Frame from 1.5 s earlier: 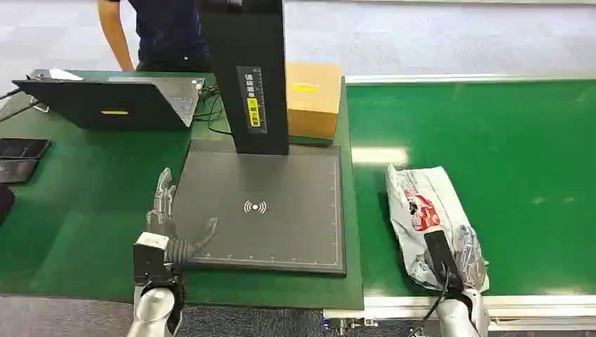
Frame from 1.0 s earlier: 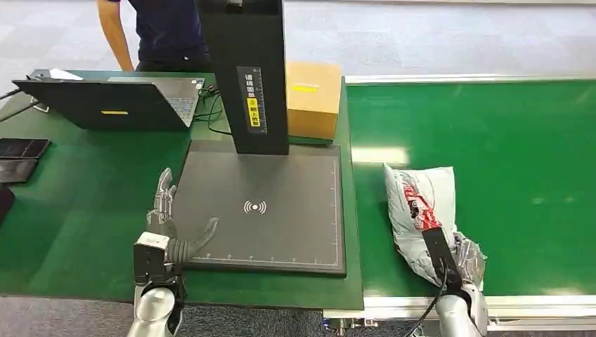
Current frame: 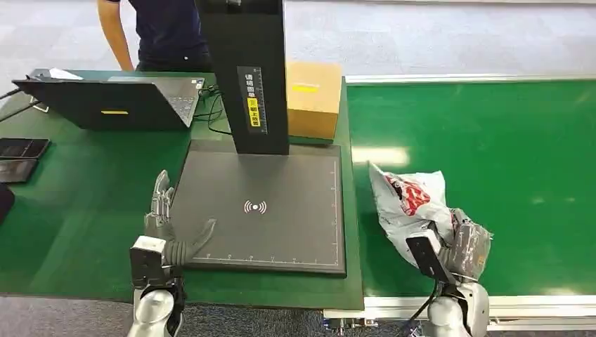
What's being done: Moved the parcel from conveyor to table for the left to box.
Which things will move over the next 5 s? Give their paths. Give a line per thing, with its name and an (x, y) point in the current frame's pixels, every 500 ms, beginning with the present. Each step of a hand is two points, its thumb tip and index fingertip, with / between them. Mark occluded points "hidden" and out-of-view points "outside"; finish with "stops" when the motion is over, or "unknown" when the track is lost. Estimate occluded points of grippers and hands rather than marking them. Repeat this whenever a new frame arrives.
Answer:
white plastic parcel with red print: (413, 217) (371, 208) (328, 198) (291, 194) (282, 209) (280, 213) (283, 219) (288, 222) (293, 224) stops
left robot hand: (212, 221)/(165, 171) (212, 220)/(164, 171) (212, 219)/(163, 170) (213, 216)/(163, 168) (220, 210)/(169, 161) (227, 209)/(181, 157) (231, 206)/(186, 155) (233, 208)/(187, 155) (236, 210)/(192, 154) (246, 210)/(210, 149) (256, 210)/(228, 143)
right robot hand: (426, 226)/(443, 212) (388, 218)/(402, 202) (351, 210)/(360, 191) (318, 206)/(323, 185) (307, 219)/(311, 196) (310, 228)/(314, 198) (307, 236)/(322, 178) (318, 238)/(350, 166) (344, 241)/(382, 166) (345, 238)/(389, 170) (345, 235)/(397, 173)

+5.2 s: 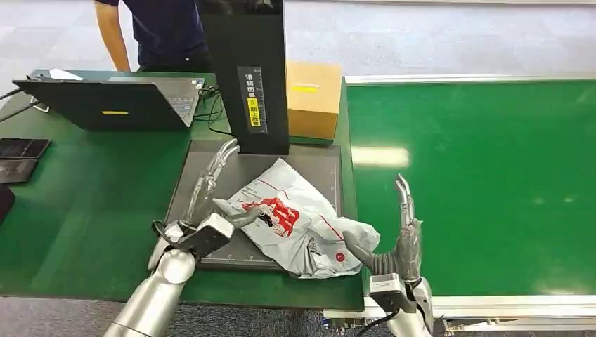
white plastic parcel with red print: (295, 224) (297, 225) (299, 226) (298, 228) (296, 229) (291, 221) (275, 207) (256, 193) (216, 167) (153, 147) (113, 144)
left robot hand: (260, 210)/(236, 141) (263, 212)/(252, 152) (265, 214)/(269, 163) (267, 214)/(276, 173) (269, 214)/(274, 180) (267, 211)/(263, 180) (241, 198)/(238, 171) (214, 190)/(210, 164) (174, 176)/(161, 154) (119, 169)/(96, 155) (91, 172)/(52, 166)
right robot hand: (346, 234)/(399, 175) (348, 234)/(404, 175) (351, 234)/(408, 176) (353, 234)/(411, 176) (354, 234)/(411, 177) (354, 236)/(411, 178) (354, 238)/(411, 181) (353, 238)/(409, 181) (352, 237)/(408, 180) (351, 233)/(407, 176) (350, 231)/(407, 174)

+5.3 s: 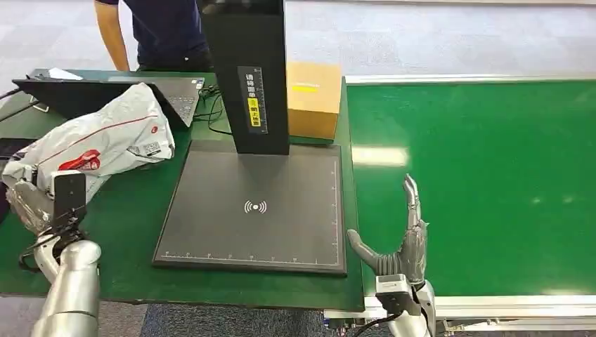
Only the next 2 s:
white plastic parcel with red print: (93, 144) (81, 149) (84, 172) (90, 192) (90, 199)
left robot hand: (78, 174)/(30, 173) (63, 170)/(16, 170) (65, 180)/(14, 176) (86, 180)/(13, 167) (110, 173)/(34, 149)

